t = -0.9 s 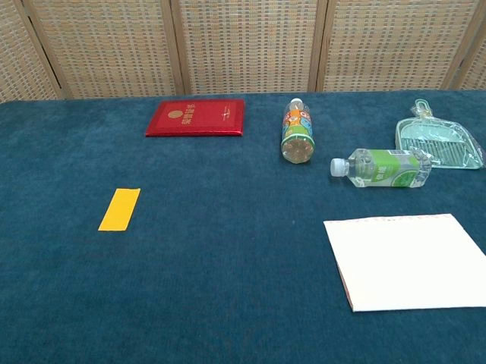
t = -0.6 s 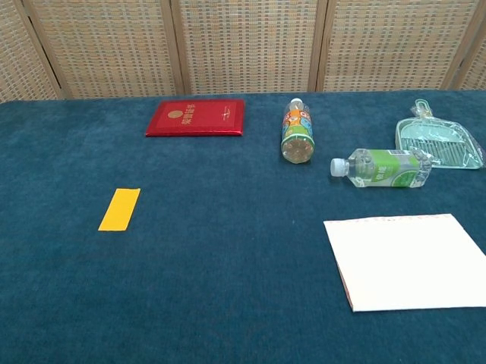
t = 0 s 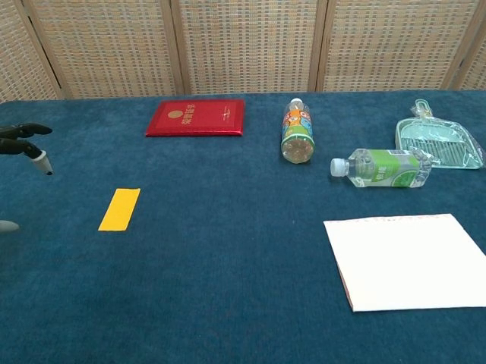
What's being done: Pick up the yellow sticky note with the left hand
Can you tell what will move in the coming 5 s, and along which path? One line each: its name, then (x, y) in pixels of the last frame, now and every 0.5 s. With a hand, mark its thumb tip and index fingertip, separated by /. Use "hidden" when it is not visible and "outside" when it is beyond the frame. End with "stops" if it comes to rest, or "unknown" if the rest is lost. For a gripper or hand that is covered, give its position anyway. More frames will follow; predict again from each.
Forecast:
left robot hand: (17, 227)/(50, 173) (83, 226)/(98, 190) (99, 231)/(111, 201) (110, 234)/(122, 203) (112, 205)/(121, 176) (109, 216)/(120, 188) (110, 231)/(121, 205) (114, 230)/(122, 206) (113, 223)/(119, 206) (115, 218)/(116, 208) (115, 215)/(111, 209)

